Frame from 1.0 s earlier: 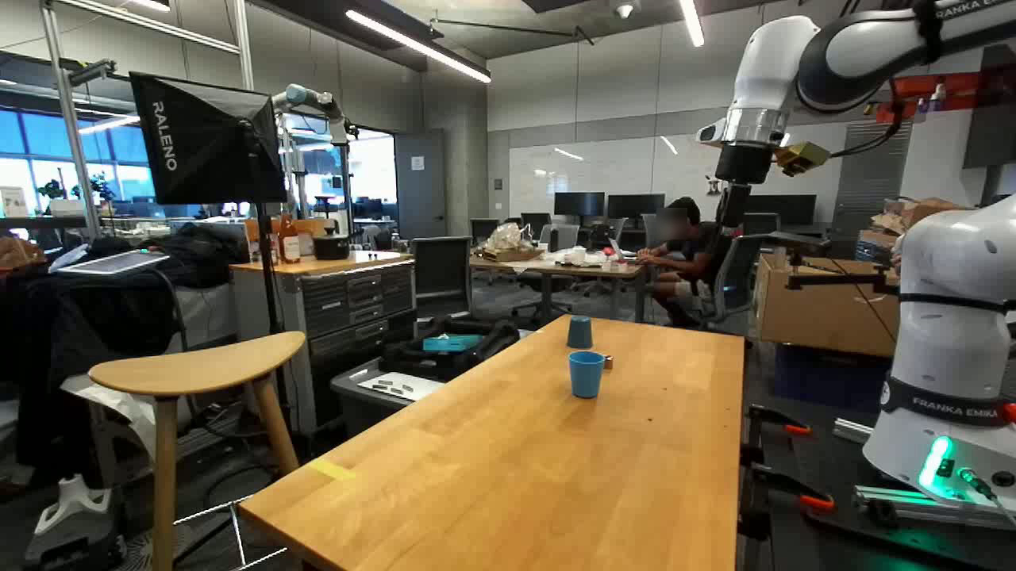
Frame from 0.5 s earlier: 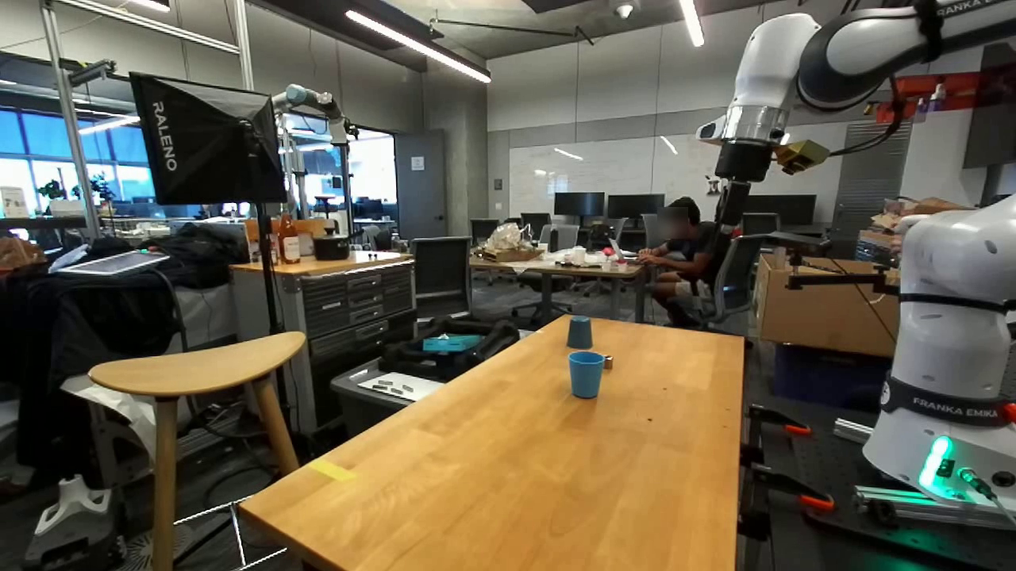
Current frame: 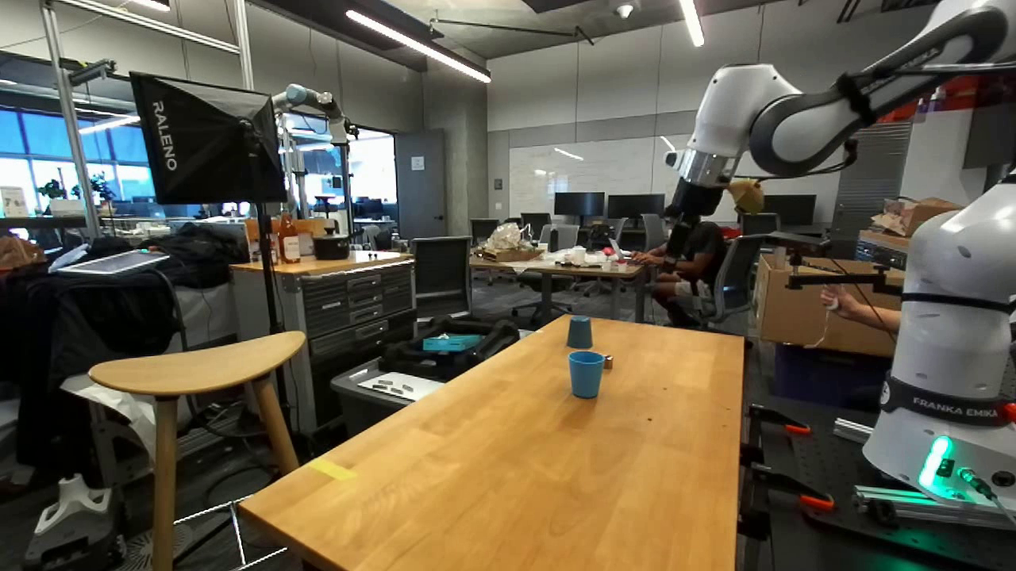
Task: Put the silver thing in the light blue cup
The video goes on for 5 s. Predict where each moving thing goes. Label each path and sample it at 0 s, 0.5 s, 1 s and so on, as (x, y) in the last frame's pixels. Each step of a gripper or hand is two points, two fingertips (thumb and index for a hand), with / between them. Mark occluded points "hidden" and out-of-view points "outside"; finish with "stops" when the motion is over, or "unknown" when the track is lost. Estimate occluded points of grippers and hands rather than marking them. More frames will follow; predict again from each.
small silver object: (608, 362) (608, 362) (608, 362) (608, 362) (608, 362) (608, 362) (607, 362) (602, 359) (595, 355) (588, 351) hidden
human hand: (830, 287)/(821, 293) (849, 261)/(839, 267) (812, 283)/(799, 289) (802, 291)/(791, 299) (801, 298)/(790, 306) (805, 300)/(794, 308) (821, 269)/(809, 277) (824, 254)/(811, 262) (815, 256)/(802, 264) (807, 257)/(793, 265) (826, 232)/(814, 232)
gripper: (674, 256)/(666, 271) (673, 304)/(657, 319) (669, 325)/(649, 340) (646, 344)/(619, 354) (626, 354)/(596, 361) (613, 365)/(593, 369) (608, 365)/(598, 367) (609, 356)/(599, 357) (602, 348)/(592, 349) (593, 349)/(583, 350) (606, 343)/(583, 346)

